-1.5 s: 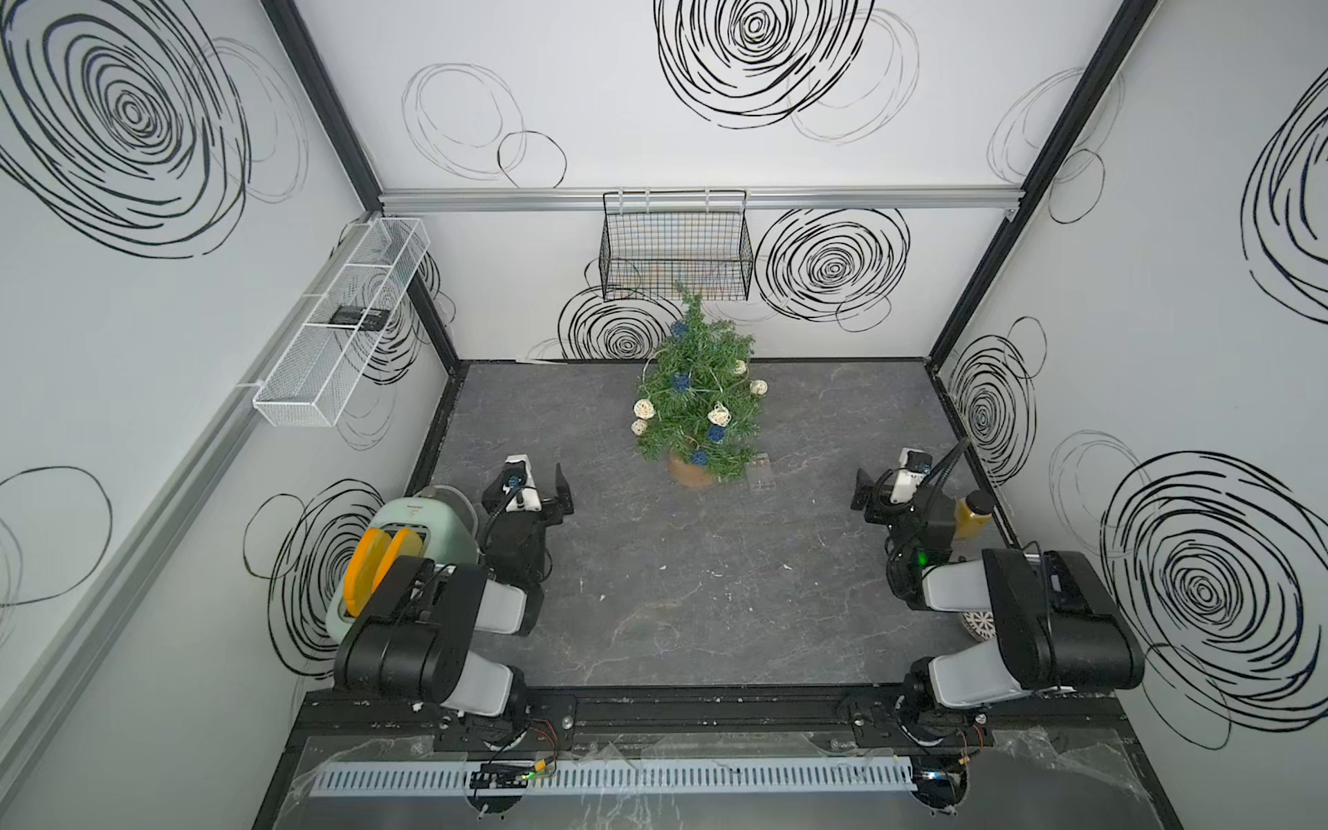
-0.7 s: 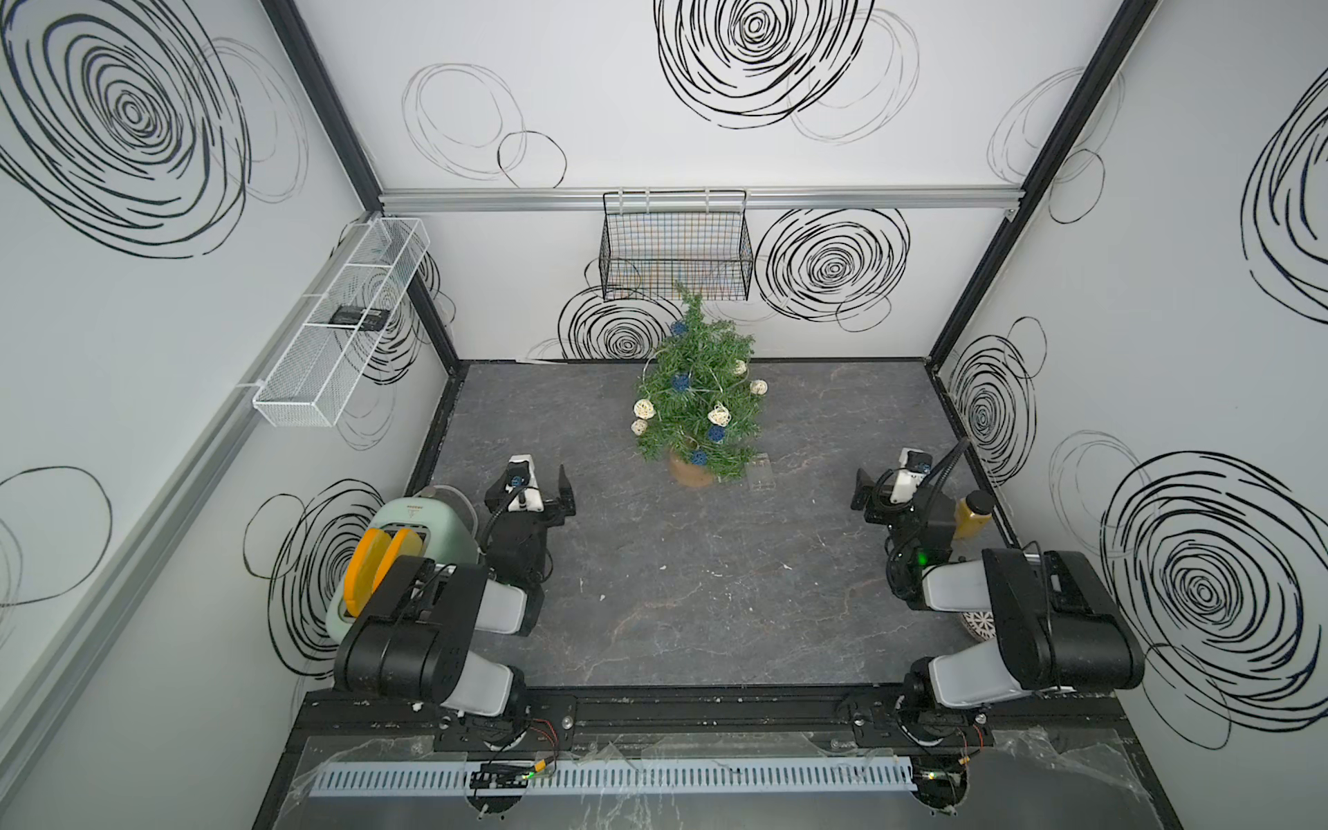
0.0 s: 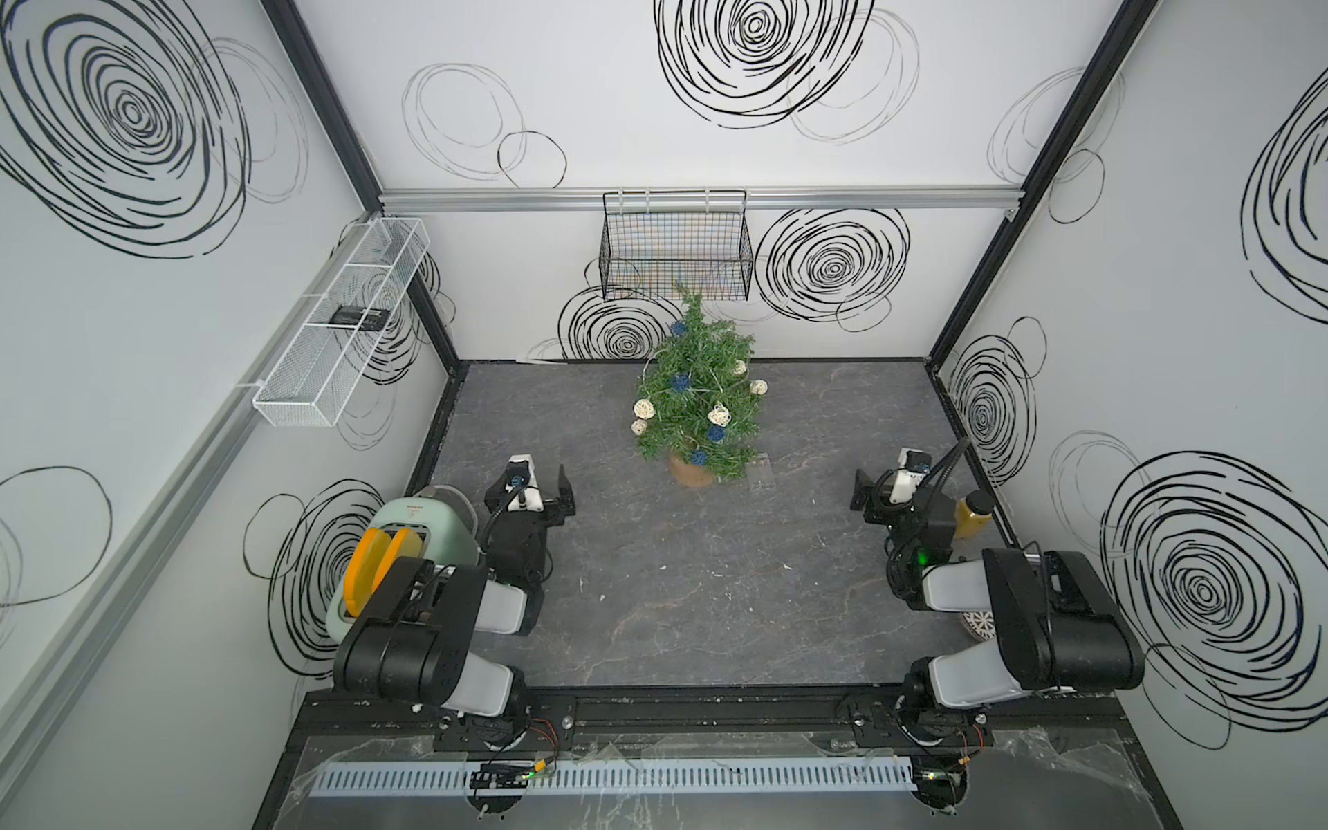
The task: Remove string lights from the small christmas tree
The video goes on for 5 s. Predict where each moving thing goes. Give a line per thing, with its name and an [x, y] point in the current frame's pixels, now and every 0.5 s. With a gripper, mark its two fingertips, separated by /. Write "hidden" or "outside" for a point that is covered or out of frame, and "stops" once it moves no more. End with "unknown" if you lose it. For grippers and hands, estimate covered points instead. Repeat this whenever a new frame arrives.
small potted christmas tree: [695, 396] [695, 396] [695, 396] [695, 396] [695, 396] [695, 396] [695, 397] [697, 398] [697, 425] [703, 461] [708, 477]
blue and white ball string lights: [699, 400] [699, 400] [699, 400] [699, 400] [699, 400] [699, 400] [699, 401] [699, 404] [697, 431] [701, 463] [708, 478]
robot's left gripper: [509, 471]/[561, 467] [476, 458]/[524, 435] [543, 412]/[593, 402] [537, 424]/[582, 406] [610, 433]/[640, 419] [609, 437]/[625, 419] [655, 443]/[666, 430] [672, 453]/[682, 442] [667, 481]/[675, 470] [671, 515]/[679, 505] [667, 538]/[679, 526]
robot's right gripper: [859, 472]/[909, 478] [850, 417]/[901, 430] [848, 430]/[876, 461] [810, 419]/[832, 446] [762, 413]/[772, 425] [754, 414]/[761, 423] [726, 420]/[731, 427] [707, 430]/[711, 437] [710, 458]/[714, 464] [714, 488]/[719, 493] [718, 499]/[727, 504]

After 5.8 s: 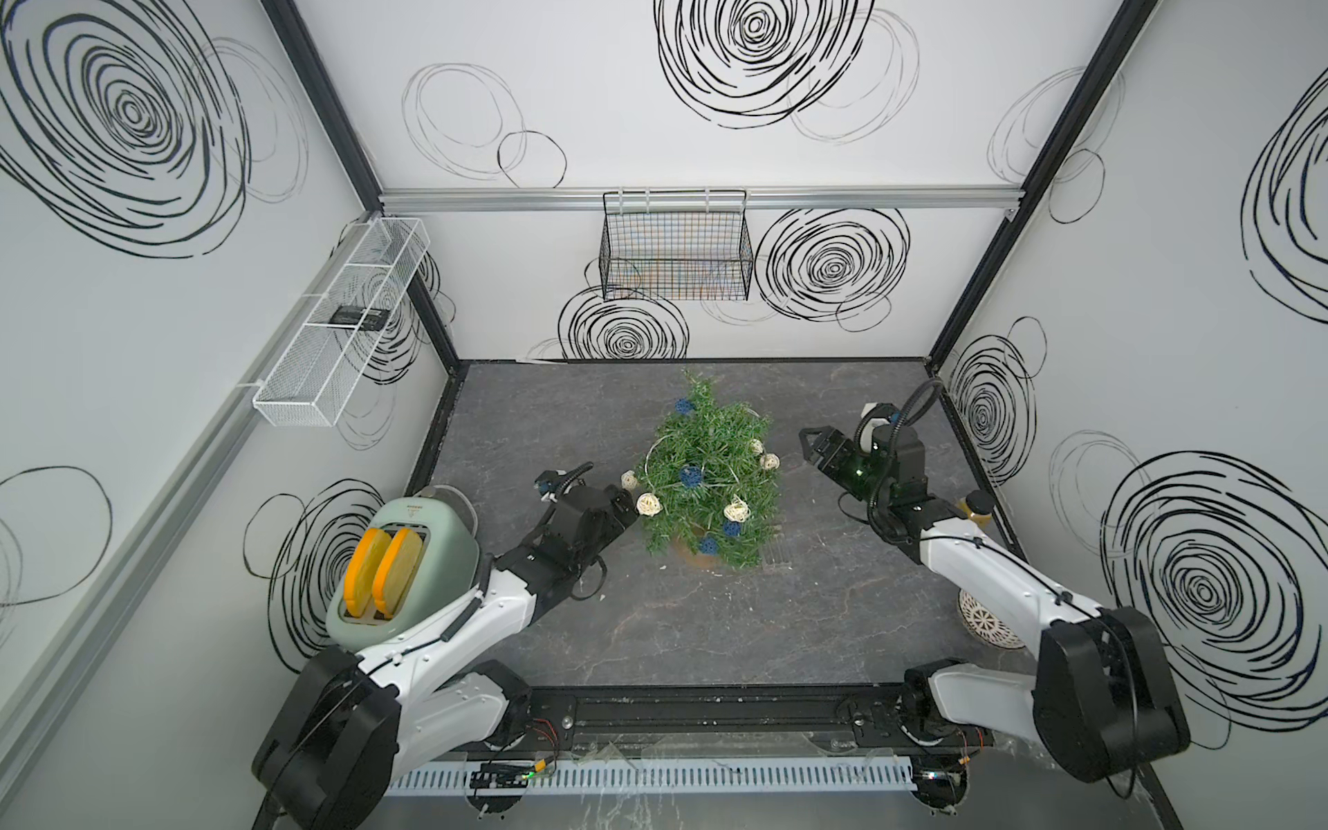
blue and white ball string lights: [710, 481] [710, 481] [710, 481] [710, 481] [710, 481] [710, 481] [710, 479] [716, 474] [728, 469] [744, 453] [750, 419]
robot's left gripper: [593, 525]/[628, 494] [548, 482]/[590, 452] [556, 452]/[598, 445] [569, 466]/[612, 461] [571, 468]/[613, 464] [573, 469]/[615, 465] [579, 470]/[620, 466] [582, 467]/[622, 465] [580, 466]/[620, 464] [574, 457]/[615, 454] [574, 443]/[615, 439]
robot's right gripper: [801, 432]/[828, 453] [807, 431]/[831, 439] [730, 537]/[750, 518] [726, 532]/[753, 518] [728, 508]/[749, 503] [723, 514]/[737, 511] [730, 498]/[736, 495] [727, 503]/[732, 498] [781, 490]/[786, 485] [856, 405]/[864, 405] [873, 284]/[881, 285]

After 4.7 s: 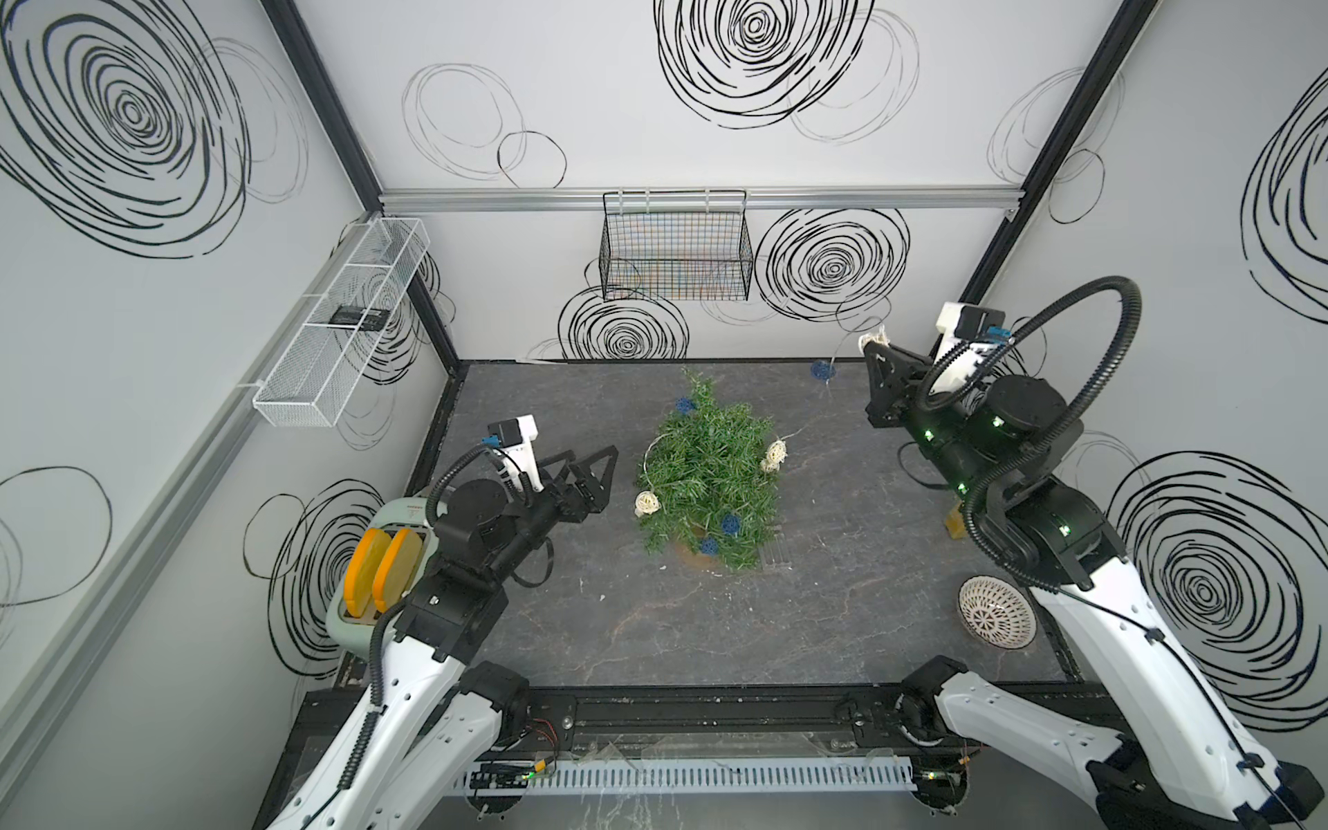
blue and white ball string lights: [753, 436] [748, 405] [732, 395] [698, 390] [672, 391] [666, 396] [668, 397] [662, 409] [647, 419] [632, 437] [622, 452]
robot's left gripper: [574, 453]/[615, 450] [575, 437]/[616, 433] [595, 393]/[632, 390] [646, 332]/[683, 341] [653, 330]/[694, 338] [621, 318]/[654, 318] [617, 315]/[632, 314] [613, 306]/[614, 306] [581, 300]/[583, 299] [545, 298]/[547, 298] [558, 311]/[560, 312]
robot's right gripper: [868, 346]/[876, 346] [863, 248]/[870, 248] [802, 215]/[806, 214] [716, 222]/[720, 220] [670, 239]/[672, 237] [665, 251]/[667, 250] [679, 264]/[681, 262] [671, 290]/[682, 286] [729, 292]/[745, 286] [772, 352]/[788, 338] [735, 441]/[750, 403]

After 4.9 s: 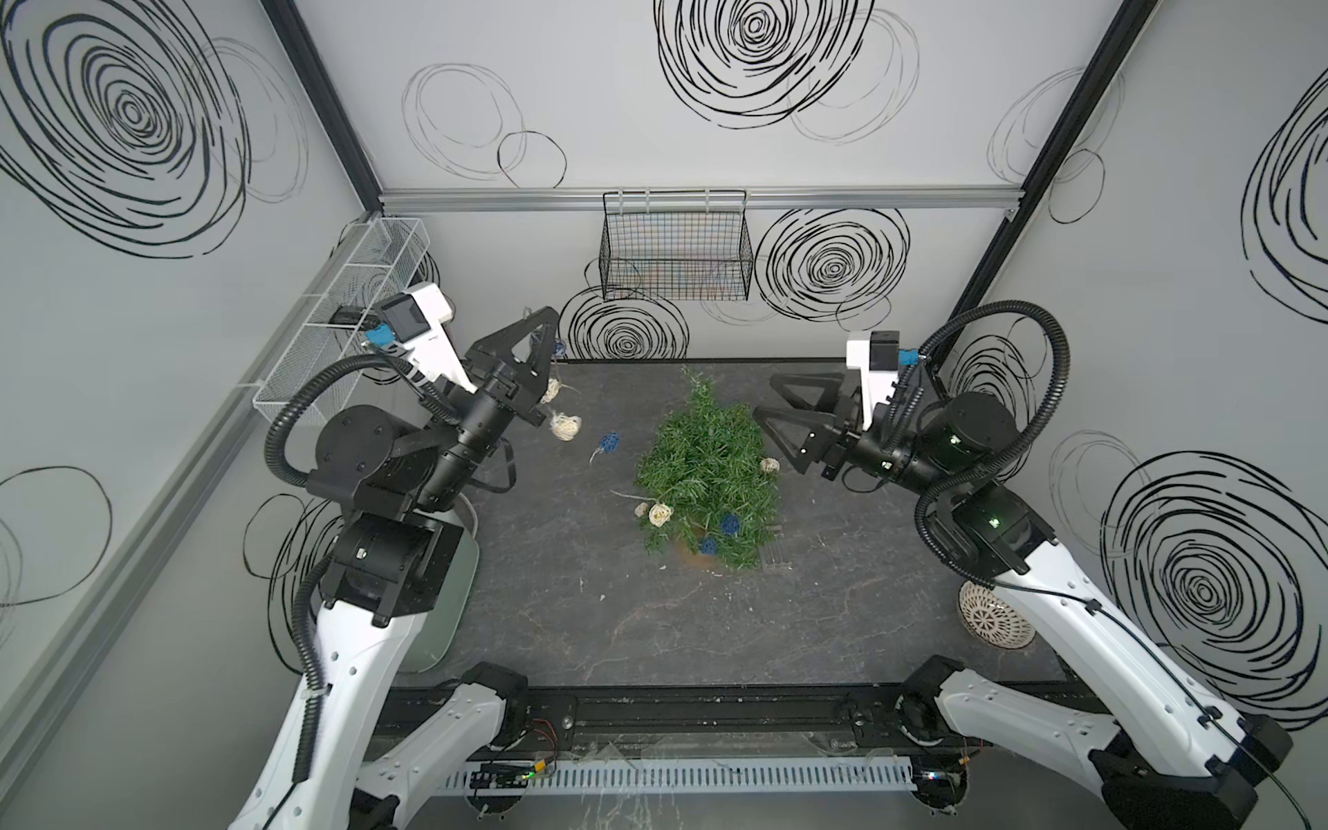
blue and white ball string lights: [620, 452] [629, 452] [639, 454] [637, 459] [635, 459] [642, 446] [663, 446] [716, 459] [741, 454] [784, 448] [786, 447]
robot's left gripper: [553, 311]/[554, 312] [591, 329]/[592, 330] [602, 331]/[602, 332] [599, 330]/[600, 331] [598, 331]/[599, 332] [599, 332]/[599, 333] [622, 329]/[623, 330] [729, 359]/[729, 360] [822, 302]/[824, 304] [857, 280]/[858, 282] [859, 283]/[860, 285]
robot's right gripper: [755, 412]/[770, 382] [665, 534]/[687, 483] [646, 542]/[674, 491] [627, 521]/[652, 463] [615, 488]/[629, 455] [617, 455]/[623, 443] [662, 435]/[668, 422] [746, 439]/[753, 427] [776, 506]/[807, 460] [768, 548]/[805, 506] [754, 539]/[791, 508]

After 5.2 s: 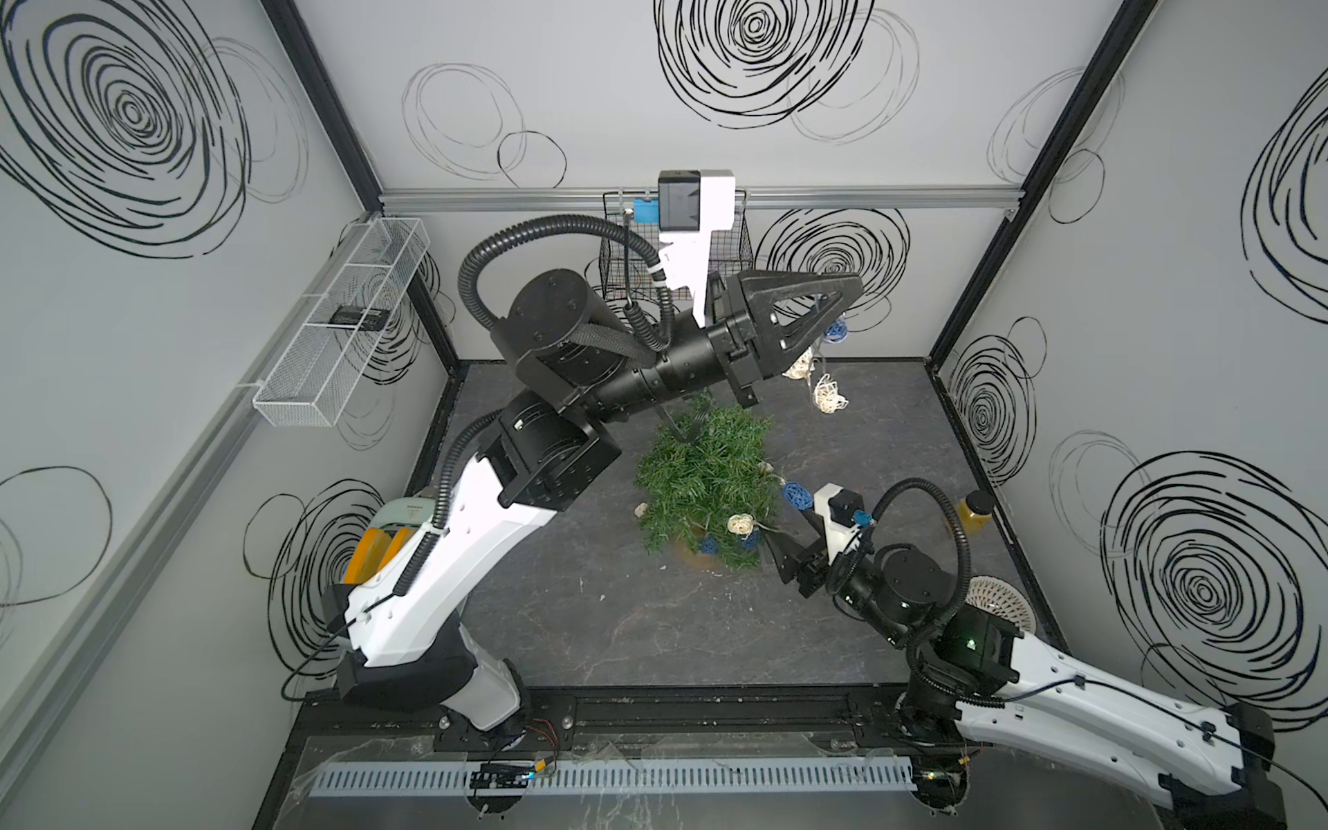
blue and white ball string lights: [786, 446] [776, 442] [791, 417] [754, 373] [718, 333] [685, 350] [661, 364] [672, 378] [661, 388] stops
robot's left gripper: [857, 283]/[858, 285] [824, 293]/[825, 295] [804, 274]/[805, 276] [767, 213]/[768, 214] [673, 168]/[674, 168] [634, 251]/[635, 251] [627, 306]/[633, 305] [646, 347]/[669, 349] [635, 354]/[653, 354] [645, 365]/[663, 367] [651, 363]/[666, 364]
robot's right gripper: [759, 526]/[792, 501] [790, 478]/[792, 477] [857, 383]/[859, 382] [844, 328]/[846, 327] [789, 283]/[791, 282] [732, 276]/[733, 275] [684, 285]/[685, 284] [666, 295]/[668, 294] [654, 298]/[655, 297] [647, 301]/[648, 300] [641, 317]/[642, 316]

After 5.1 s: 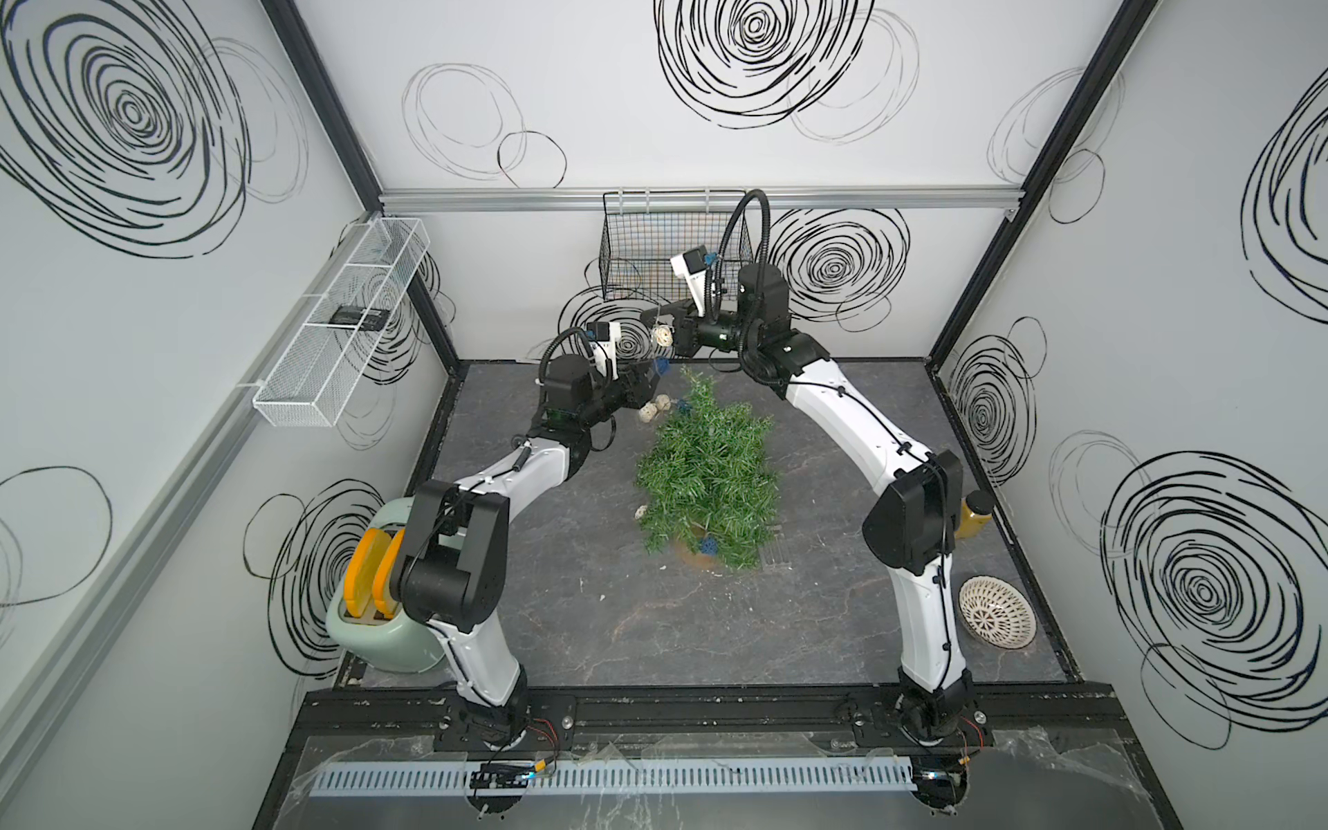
blue and white ball string lights: [660, 394] [655, 389] [641, 394] [619, 400] [593, 408] [571, 416] [573, 413] [591, 420] [648, 508] [669, 545] [681, 569]
robot's left gripper: [651, 363]/[666, 364] [650, 357]/[652, 357] [631, 337]/[632, 337] [605, 333]/[606, 333] [567, 334]/[568, 334] [536, 335]/[538, 334] [526, 294]/[528, 294] [568, 298]/[569, 298] [660, 401]/[661, 402] [675, 455]/[676, 457] [707, 481]/[709, 483]
robot's right gripper: [642, 316]/[643, 315] [641, 314]/[642, 314] [646, 317]/[669, 306] [713, 304]/[746, 303] [763, 333]/[794, 333] [775, 349]/[805, 346] [793, 361]/[822, 356] [800, 398]/[826, 386] [738, 530]/[754, 490] [693, 614]/[703, 542] [674, 629]/[682, 549]

